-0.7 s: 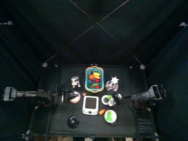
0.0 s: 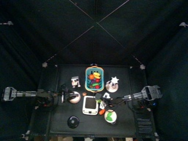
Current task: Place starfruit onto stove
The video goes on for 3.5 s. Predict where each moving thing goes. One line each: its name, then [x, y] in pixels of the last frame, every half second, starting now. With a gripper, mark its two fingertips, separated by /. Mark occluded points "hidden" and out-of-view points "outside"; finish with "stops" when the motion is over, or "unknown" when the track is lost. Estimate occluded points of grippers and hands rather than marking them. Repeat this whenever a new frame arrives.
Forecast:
green starfruit: [99, 100] [95, 100] [93, 100] [92, 99] [92, 100] [92, 101] stops
robot's right gripper: [98, 103]/[100, 98] [95, 103]/[97, 98] [92, 105]/[95, 99] [89, 103]/[94, 100] [89, 103]/[94, 101] [89, 104]/[94, 102] stops

